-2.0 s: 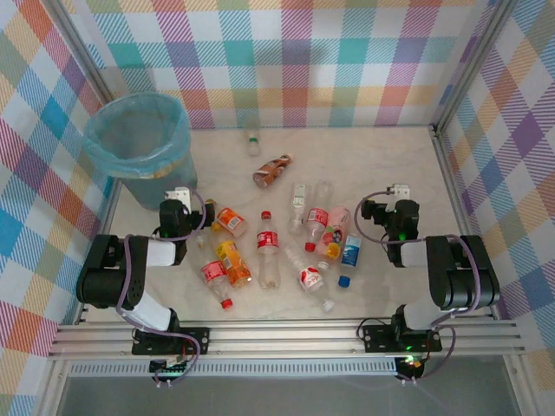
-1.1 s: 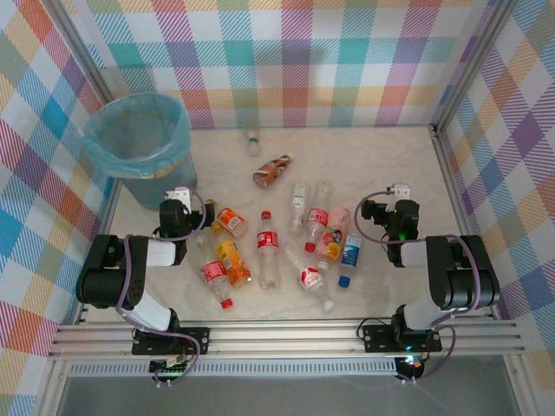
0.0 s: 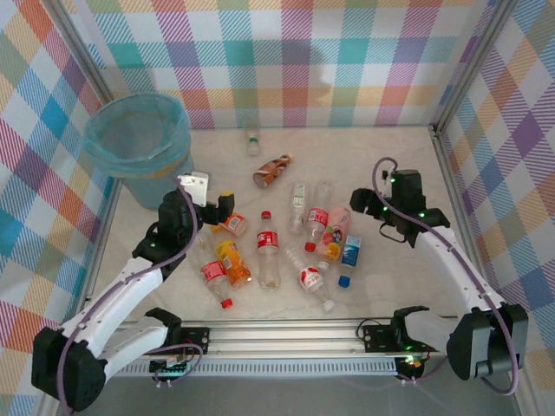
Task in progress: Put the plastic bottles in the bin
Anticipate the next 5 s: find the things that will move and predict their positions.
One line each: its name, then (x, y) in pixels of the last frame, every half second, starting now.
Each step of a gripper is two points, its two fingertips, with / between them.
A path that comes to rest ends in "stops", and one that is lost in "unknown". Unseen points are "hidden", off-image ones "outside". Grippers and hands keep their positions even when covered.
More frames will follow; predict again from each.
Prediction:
clear bottle with red label and red cap: (318, 215) (318, 215) (318, 215) (318, 211) (321, 194) (318, 187) (304, 194) (296, 201) (291, 201) (271, 182) (185, 101)
robot's left gripper: (199, 187)/(228, 192) (229, 196)/(255, 206) (229, 200)/(255, 210) (228, 198)/(255, 207) (227, 182)/(255, 190) (242, 154)/(269, 158) (271, 162)/(295, 167) (280, 164)/(299, 170) (283, 166)/(296, 170) (258, 149)/(273, 152) (163, 78)/(184, 75)
robot's right gripper: (355, 198)/(378, 205) (326, 197)/(347, 203) (317, 194)/(336, 199) (313, 199)/(331, 203) (315, 189)/(328, 192) (317, 154)/(328, 154) (297, 178)/(302, 170) (287, 188)/(291, 179) (282, 189)/(285, 179) (281, 173)/(291, 159) (254, 152)/(267, 142)

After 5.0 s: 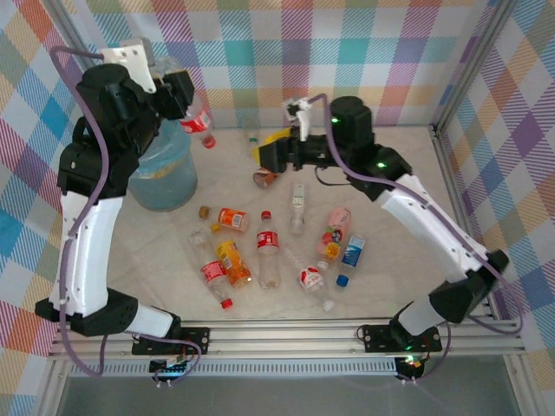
clear bottle with red label and red cap: (185, 101) (114, 87) (136, 116) (149, 131) hidden hidden hidden hidden hidden hidden hidden
robot's left gripper: (161, 77)/(183, 74) (81, 66)/(101, 56) (117, 99)/(132, 90) (134, 123)/(154, 114) (129, 117)/(153, 106) (113, 98)/(141, 88) (173, 106)/(204, 107) (262, 163)/(287, 178) (293, 192)/(315, 208) (293, 196)/(316, 211) (295, 199)/(317, 213)
robot's right gripper: (253, 152)/(266, 142) (180, 169)/(193, 161) (175, 183)/(188, 176) (182, 194)/(195, 187) (183, 193)/(196, 185) (198, 180)/(215, 172) (275, 198)/(297, 195) (338, 249)/(363, 253) (342, 267)/(366, 273) stops

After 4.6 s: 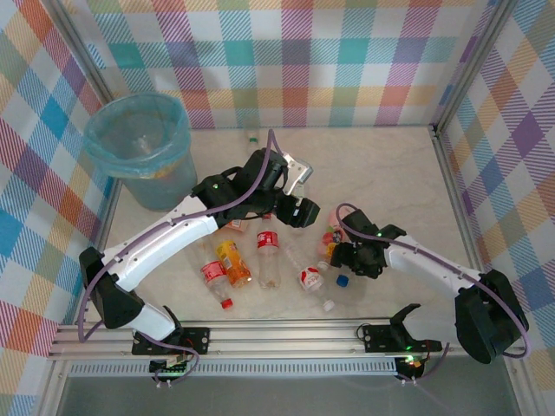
bottle with blue label and blue cap: (350, 258) (353, 259) (353, 248) (349, 219) (337, 201) (331, 199) (324, 198) (265, 158) (179, 108) (126, 102) hidden
robot's left gripper: (293, 197)/(316, 211) (295, 200)/(317, 214) (299, 200)/(320, 213) (310, 170)/(334, 182) (314, 171)/(340, 179) (322, 178)/(343, 183) (317, 177)/(334, 180) (249, 138)/(266, 135) (153, 87)/(173, 80) (92, 93)/(112, 84) (102, 123)/(120, 116)
robot's right gripper: (338, 262)/(361, 269) (341, 265)/(362, 272) (345, 265)/(362, 270) (344, 236)/(361, 238) (324, 216)/(335, 213) (319, 216)/(329, 211) (313, 214)/(325, 207) (289, 181)/(304, 171) (223, 153)/(239, 142) (170, 156)/(185, 144) (165, 176)/(179, 164)

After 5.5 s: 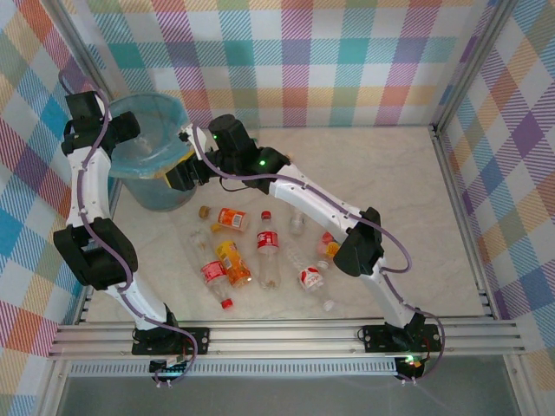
pink bottle with white cap: (333, 236) (333, 236) (333, 236) (333, 236) (333, 236) (333, 236) (333, 236) (334, 236) (337, 237) (339, 222) (341, 197)
robot's left gripper: (103, 132)/(128, 123) (102, 125)/(127, 116) (124, 103)/(152, 98) (207, 122)/(234, 128) (275, 173)/(297, 188) (301, 197)/(322, 210) (303, 202)/(326, 212) (303, 202)/(326, 211) (302, 202)/(325, 212) (306, 193)/(329, 202) (320, 144)/(345, 154)
robot's right gripper: (165, 178)/(179, 165) (168, 180)/(182, 167) (182, 170)/(200, 159) (249, 190)/(271, 183) (309, 216)/(332, 216) (326, 239)/(349, 244) (323, 238)/(347, 245) (320, 239)/(343, 247) (323, 239)/(341, 247) (329, 236)/(346, 242) (330, 206)/(347, 206)

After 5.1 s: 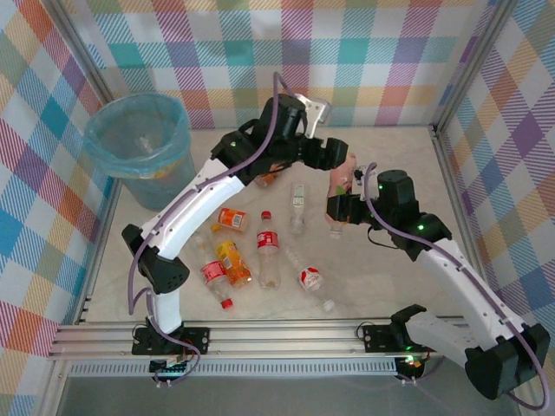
pink bottle with white cap: (341, 192) (329, 187) (323, 185) (317, 181) (280, 157) (208, 116) (144, 96) (138, 96) (135, 100) (148, 124) (148, 148)
robot's left gripper: (316, 140)/(343, 149) (308, 144)/(333, 151) (318, 159)/(339, 163) (320, 159)/(335, 162) (279, 129)/(296, 130) (190, 95)/(211, 90) (110, 79)/(133, 69) (94, 80)/(115, 68) (110, 86)/(131, 76) (133, 112)/(156, 101) (133, 113)/(156, 101)
robot's right gripper: (328, 202)/(344, 200) (319, 200)/(330, 193) (314, 200)/(323, 191) (311, 201)/(321, 190) (303, 181)/(317, 168) (235, 166)/(248, 148) (169, 148)/(184, 133) (155, 158)/(171, 147) (158, 169)/(174, 156) (166, 180)/(182, 166) (168, 173)/(184, 160)

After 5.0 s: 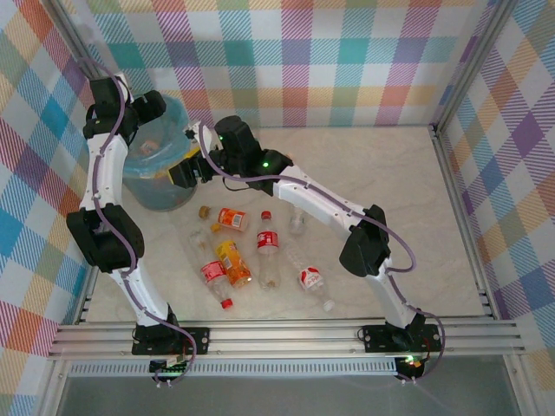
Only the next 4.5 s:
clear bottle with red-white label and white cap: (308, 275) (308, 275) (308, 275) (308, 275) (308, 275) (308, 275) (310, 271) (310, 261) (305, 245) (301, 228)
robot's left gripper: (133, 113)/(156, 101) (128, 108)/(153, 96) (152, 106)/(182, 101) (230, 175)/(256, 184) (244, 210)/(268, 222) (242, 212)/(266, 224) (242, 212)/(266, 224) (248, 197)/(274, 208) (280, 191)/(303, 199) (288, 191)/(304, 196)
robot's right gripper: (168, 173)/(184, 160) (178, 179)/(195, 166) (240, 211)/(258, 196) (299, 263)/(319, 250) (302, 276)/(323, 265) (301, 283)/(321, 272) (303, 284)/(319, 275) (306, 270)/(320, 261) (294, 238)/(307, 225) (290, 236)/(305, 222)

